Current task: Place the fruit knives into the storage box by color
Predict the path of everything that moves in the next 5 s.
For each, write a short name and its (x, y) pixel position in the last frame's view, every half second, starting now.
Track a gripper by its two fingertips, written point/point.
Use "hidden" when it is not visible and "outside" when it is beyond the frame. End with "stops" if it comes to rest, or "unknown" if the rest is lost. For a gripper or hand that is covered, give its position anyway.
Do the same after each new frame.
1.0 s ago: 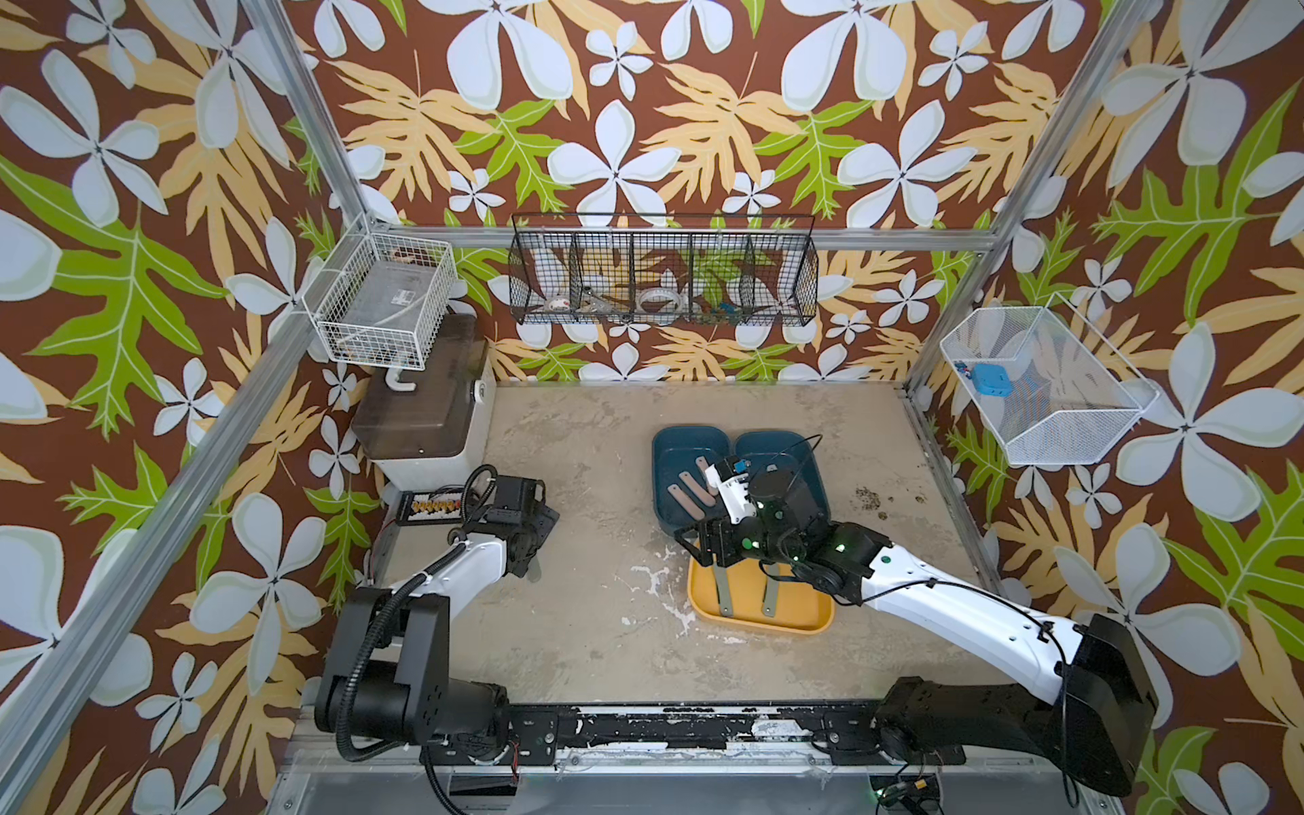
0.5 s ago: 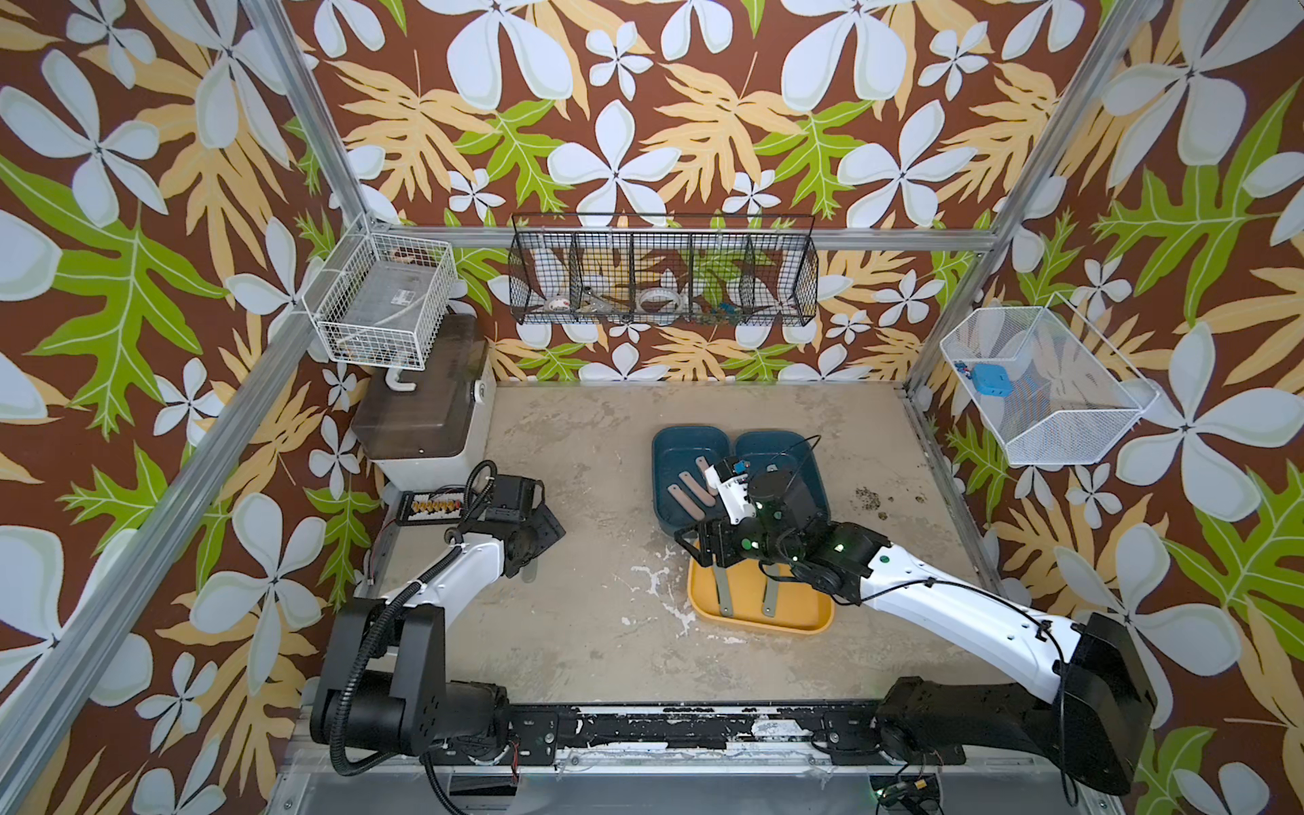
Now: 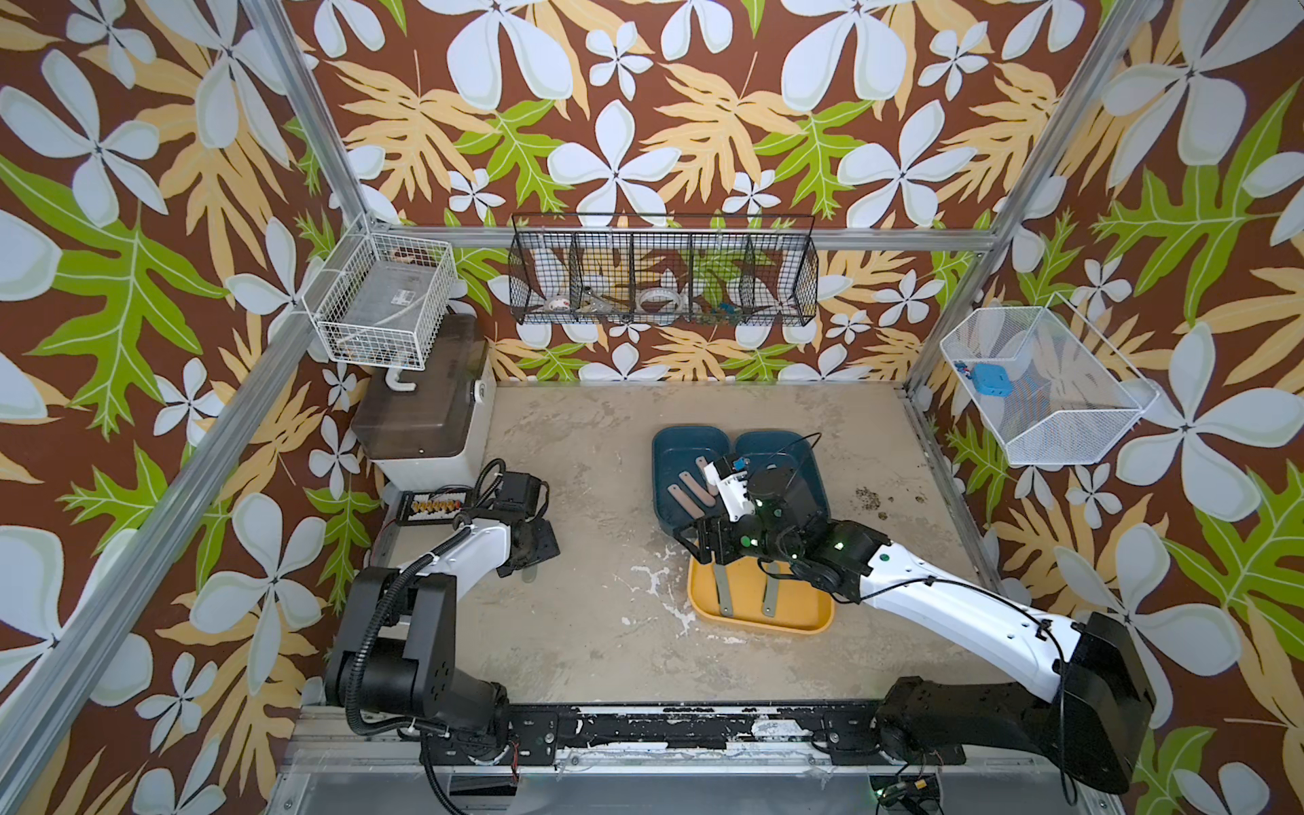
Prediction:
gray-green folding fruit knife: (532, 560) (532, 560) (537, 559) (554, 544) (632, 524) (711, 542) (748, 575) stops
robot's left gripper: (517, 561)/(549, 547) (517, 560)/(542, 551) (530, 552)/(541, 549) (546, 538)/(557, 534) (632, 511)/(644, 510) (710, 526)/(722, 526) (749, 560)/(761, 562) (746, 569)/(764, 572) (729, 533)/(763, 536) (555, 470)/(609, 454) (451, 500)/(506, 477)
robot's right gripper: (674, 533)/(703, 523) (675, 527)/(704, 517) (679, 522)/(709, 512) (684, 518)/(715, 508) (734, 506)/(766, 503) (767, 535)/(800, 533) (778, 545)/(812, 546) (780, 541)/(814, 544) (796, 511)/(836, 518) (812, 453)/(869, 466) (879, 453)/(937, 474)

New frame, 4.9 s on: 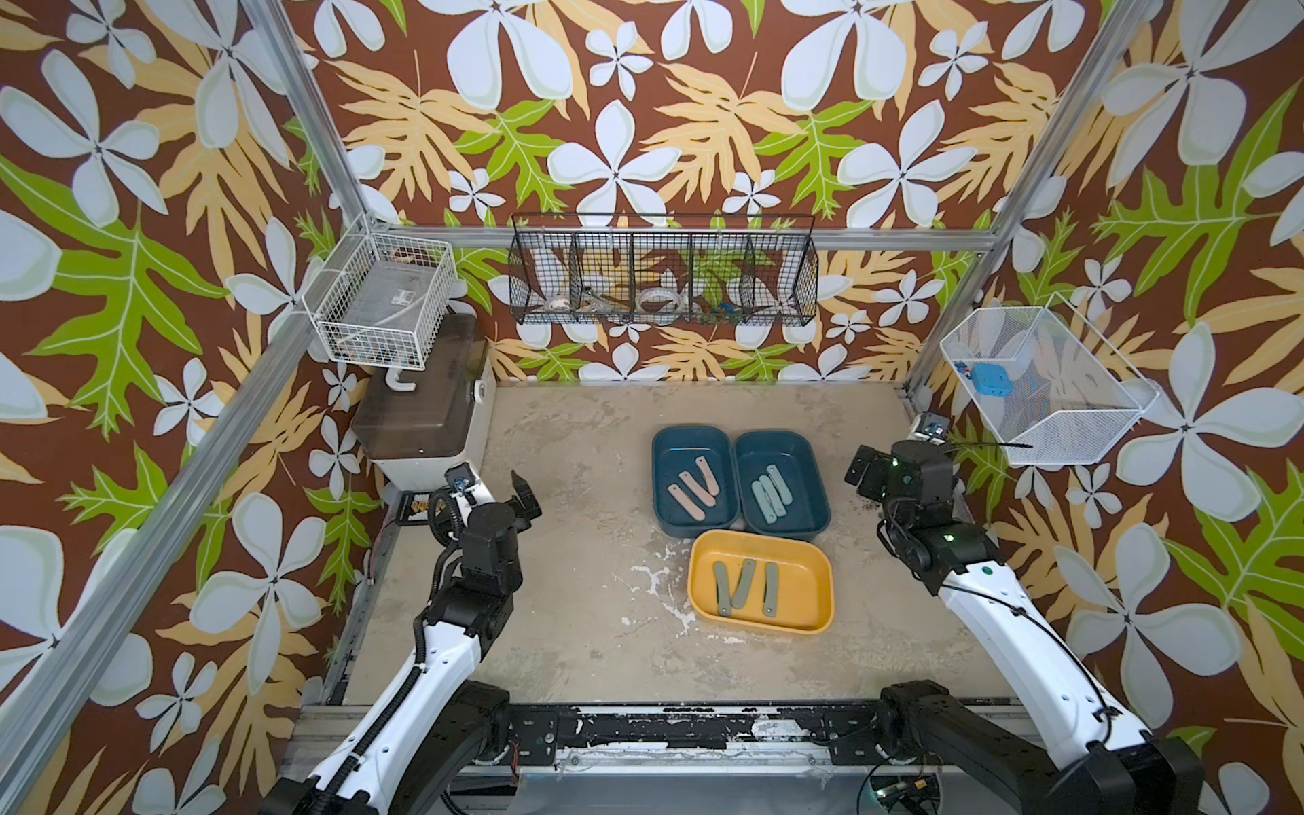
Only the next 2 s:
robot's left gripper: (458, 497)/(514, 474) (471, 510)/(526, 498) (488, 504)/(541, 497) stops
robot's right gripper: (866, 450)/(924, 469) (870, 479)/(927, 496) (852, 504)/(907, 514) (843, 492)/(896, 499) (842, 493)/(895, 501)

